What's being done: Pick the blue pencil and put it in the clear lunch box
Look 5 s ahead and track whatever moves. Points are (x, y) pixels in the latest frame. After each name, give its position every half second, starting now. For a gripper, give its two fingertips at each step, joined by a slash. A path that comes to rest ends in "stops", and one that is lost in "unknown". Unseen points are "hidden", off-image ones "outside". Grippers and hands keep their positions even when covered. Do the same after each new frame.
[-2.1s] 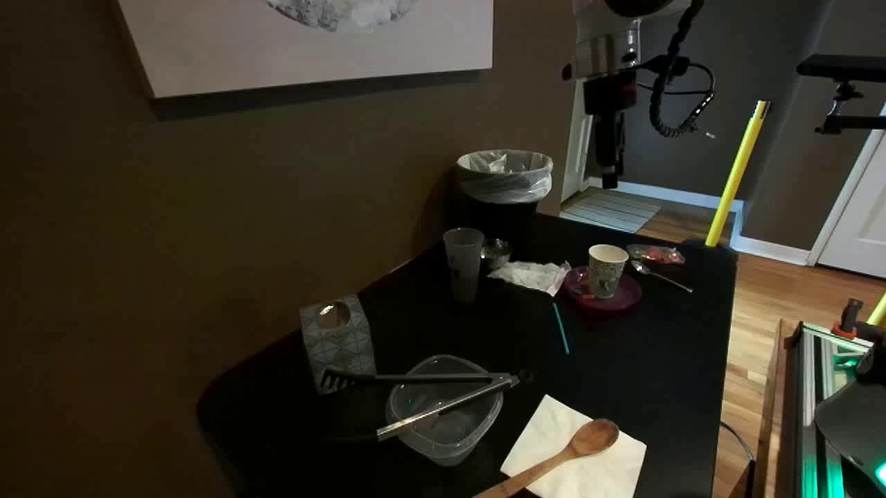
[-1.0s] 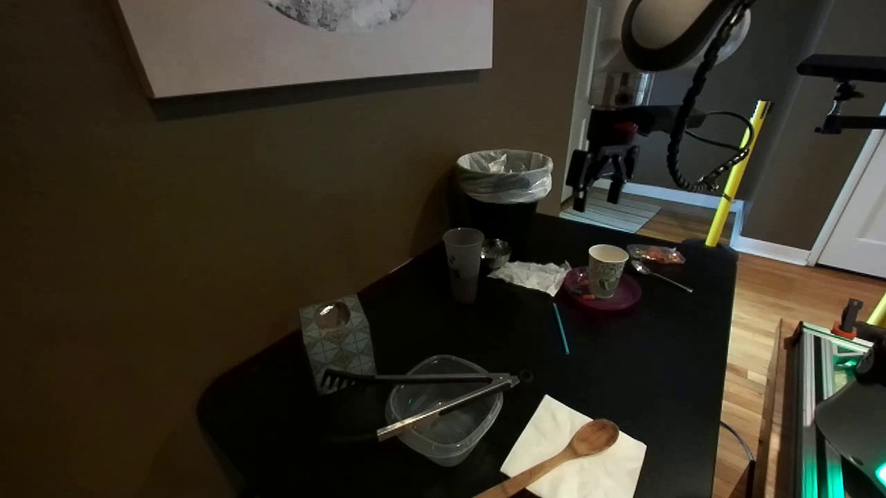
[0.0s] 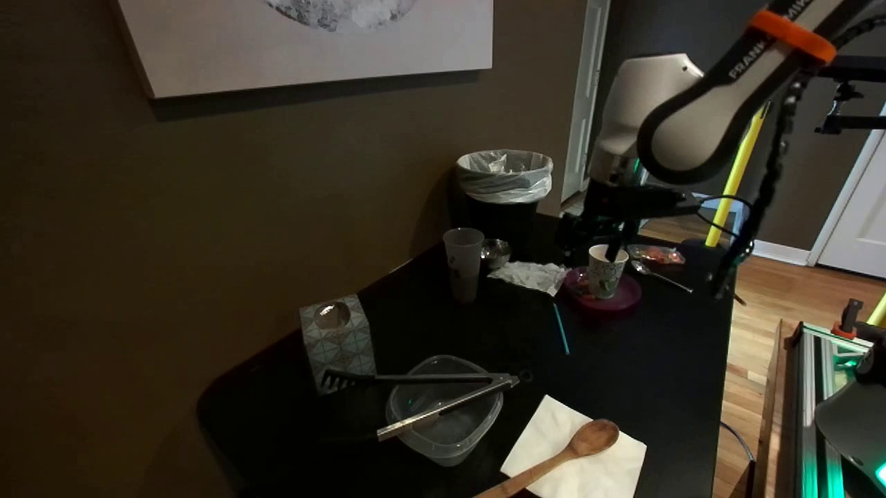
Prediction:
gripper: (606, 258)/(567, 264) (598, 268)/(558, 275) (599, 293)/(556, 304) (585, 330)/(542, 340) (584, 329)/(541, 339) (571, 320)/(529, 320) (568, 313)/(528, 314) (578, 316)/(540, 319) (580, 321)/(543, 322) (575, 321)/(542, 321) (569, 325)/(547, 325)

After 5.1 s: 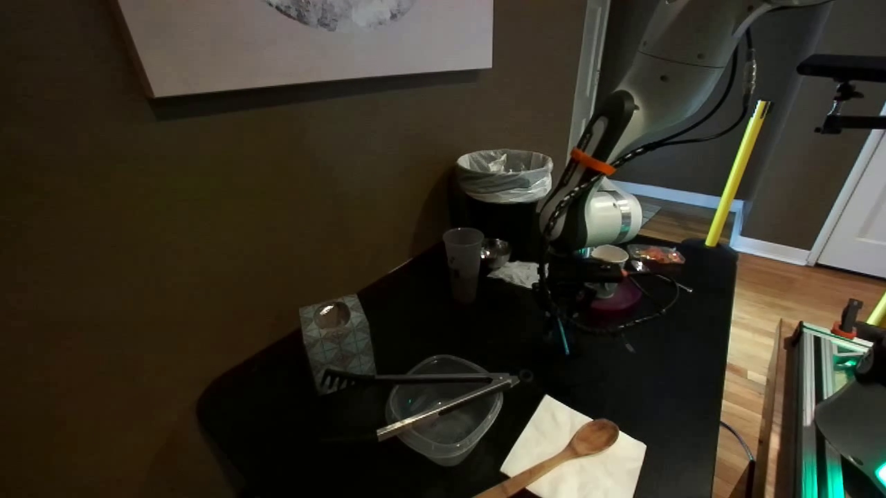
blue pencil: (561, 328) (559, 329) (552, 332) (545, 335) (537, 338) (506, 361) (476, 384) (432, 399) (370, 383) (350, 368) (359, 363)
gripper: (566, 325)/(550, 325) (558, 324)/(555, 324) (537, 320)/(533, 320) (528, 319)/(524, 319) (530, 333)/(527, 333) (488, 359)/(485, 359) (458, 393)/(456, 395) (421, 390)/(419, 392) (359, 379)/(358, 382) (342, 359)/(342, 362) (344, 352)/(343, 355)

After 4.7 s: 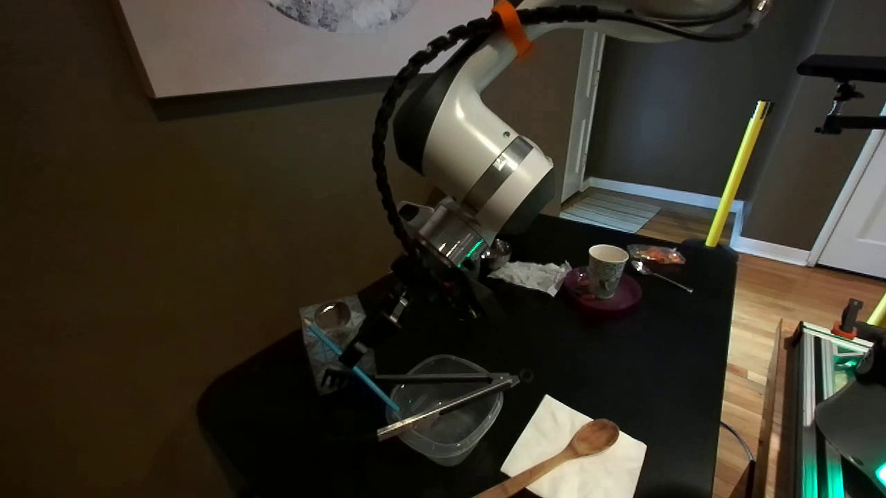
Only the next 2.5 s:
blue pencil: (352, 365) (365, 361) (377, 357) (393, 362) (421, 400) (431, 414)
gripper: (347, 361)/(347, 363) (348, 340)/(348, 343) (367, 343)/(367, 345) (391, 354)/(391, 356) (404, 360)/(409, 370) (398, 314)/(402, 324)

